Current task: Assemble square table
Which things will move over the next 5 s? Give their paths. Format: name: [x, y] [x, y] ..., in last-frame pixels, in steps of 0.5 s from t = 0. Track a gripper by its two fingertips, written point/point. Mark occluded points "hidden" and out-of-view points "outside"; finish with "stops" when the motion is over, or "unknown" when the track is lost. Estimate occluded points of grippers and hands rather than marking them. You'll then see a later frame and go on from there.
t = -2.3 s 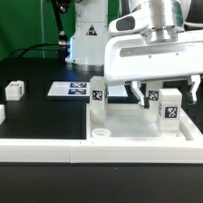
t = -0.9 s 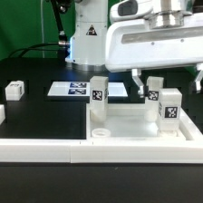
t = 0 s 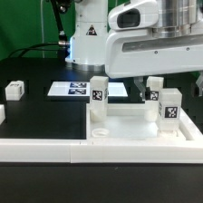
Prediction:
white table leg: [170, 112] [170, 112] [169, 112] [169, 113] [172, 113] [175, 114] [176, 115] [177, 114] stops
white square tabletop: [133, 124] [133, 124] [134, 124] [135, 124] [138, 124] [139, 124] [139, 124] [140, 124] stops
white table leg: [99, 97] [99, 97] [100, 97] [101, 97] [103, 97] [104, 97] [104, 97] [105, 97] stops
white table leg: [154, 97] [154, 97] [155, 97] [156, 97] [158, 98] [159, 98] [159, 98] [160, 98] [162, 98] stops
gripper: [151, 99]/[191, 95] [151, 99]/[190, 96] [161, 97]/[179, 98] [163, 97]/[176, 102] [171, 97]/[177, 103] [161, 97]/[188, 105] [158, 106]/[200, 111] [165, 108]/[197, 110] [172, 107]/[190, 110] [173, 106]/[182, 112] [175, 106]/[181, 113]

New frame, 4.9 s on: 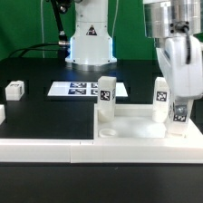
gripper: [177, 106]/[181, 113] [168, 107]/[199, 115] [160, 110]/[201, 112] [168, 111]/[192, 112] [172, 108]/[186, 112] [176, 109]/[181, 115] [164, 107]/[197, 115] [157, 108]/[198, 111] [166, 109]/[192, 110] [168, 107]/[184, 110] [171, 105]/[175, 112]

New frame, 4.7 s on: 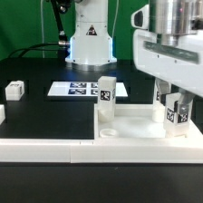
gripper: [168, 105]/[180, 111] [172, 105]/[174, 112] [165, 106]/[188, 116] [160, 106]/[201, 110] [166, 112]/[191, 113] [170, 111]/[187, 114] [174, 110]/[182, 116] [178, 110]/[178, 116] [175, 107]/[179, 118] [168, 106]/[193, 117] [161, 113]/[201, 115]

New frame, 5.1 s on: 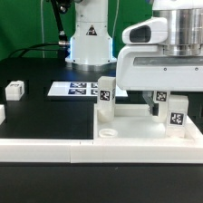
white table leg: [177, 117] [178, 117] [176, 117] [174, 116] [172, 116] [170, 116] stops
white square tabletop: [141, 124] [141, 124] [140, 123] [139, 123] [138, 122] stops
gripper: [160, 114]/[200, 116] [170, 114]/[188, 116] [173, 113]/[187, 117] [180, 113]/[182, 120] [176, 114]/[173, 120] [176, 111]/[169, 124] [171, 90]/[167, 100] [171, 93]/[167, 103] [139, 87]/[141, 94] [109, 79]/[124, 82] [76, 79]/[104, 79]

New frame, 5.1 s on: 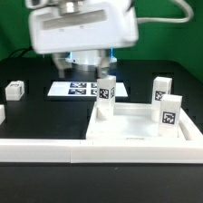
white table leg: [15, 90] [15, 90] [15, 90] [15, 90] [15, 90] [17, 89] [19, 88] [19, 88] [18, 87] [11, 70] [5, 56]
gripper: [58, 77]/[87, 77] [12, 73]/[45, 71] [11, 74]/[44, 72] outside/[10, 80] outside/[17, 80] outside/[22, 84] [2, 85]/[27, 87] [7, 86]/[26, 87] [11, 87]/[22, 87] [5, 81]/[17, 81] outside/[6, 52]

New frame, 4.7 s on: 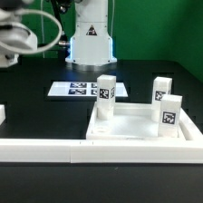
white table leg: [7, 58] [4, 55] [31, 28] [37, 41] [88, 51] [97, 65] [96, 80] [99, 92] [102, 101] [102, 106] [103, 109]
gripper: outside/[10, 61] outside/[4, 53] [22, 24]/[38, 25] [20, 26]/[37, 27] [85, 41]/[103, 41] [93, 40]/[111, 39] [86, 63]/[103, 63] [95, 77]/[112, 78] [96, 86]/[113, 87] [96, 89]/[113, 91] [97, 95]/[114, 97]

